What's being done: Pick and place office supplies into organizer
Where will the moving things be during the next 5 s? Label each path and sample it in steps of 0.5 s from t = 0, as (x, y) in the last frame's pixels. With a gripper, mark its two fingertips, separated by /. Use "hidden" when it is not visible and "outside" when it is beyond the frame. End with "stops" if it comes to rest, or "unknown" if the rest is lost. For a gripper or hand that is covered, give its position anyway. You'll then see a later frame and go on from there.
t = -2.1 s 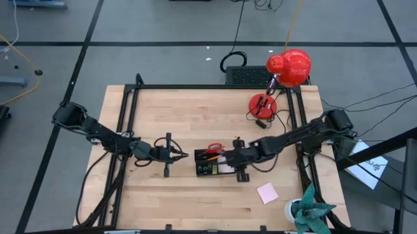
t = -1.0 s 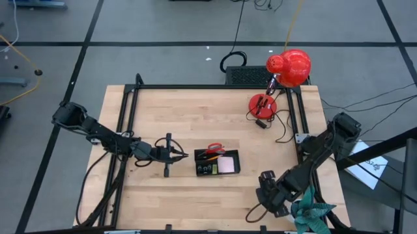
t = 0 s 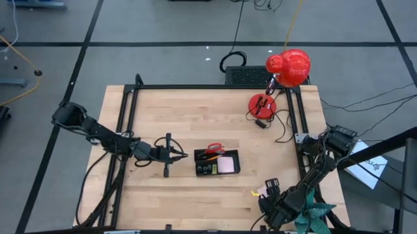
pink sticky note pad: (267, 193) (265, 193) (255, 183) (240, 164) (228, 162) stops
robot's right gripper: (274, 197)/(271, 189) (269, 195)/(269, 194) (261, 191)/(261, 191) (243, 168)/(243, 167) (231, 166)/(231, 166) (230, 174)/(230, 168) (227, 171)/(226, 168) (227, 168)/(227, 168) (225, 167)/(225, 167) (230, 160)/(230, 160) (238, 144)/(238, 144)

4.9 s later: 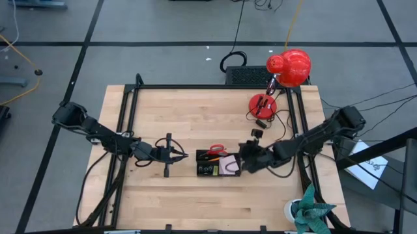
robot's left gripper: (188, 155)/(188, 156) (188, 155)/(188, 156) (188, 155)/(188, 156) (186, 154)/(186, 156) (174, 140)/(174, 141) (166, 145)/(166, 145) (165, 151)/(165, 151) (162, 144)/(162, 144) stops
robot's right gripper: (239, 145)/(239, 145) (236, 149)/(236, 149) (237, 151)/(237, 151) (234, 150)/(234, 150) (243, 137)/(243, 137) (254, 139)/(254, 139) (261, 137)/(261, 137) stops

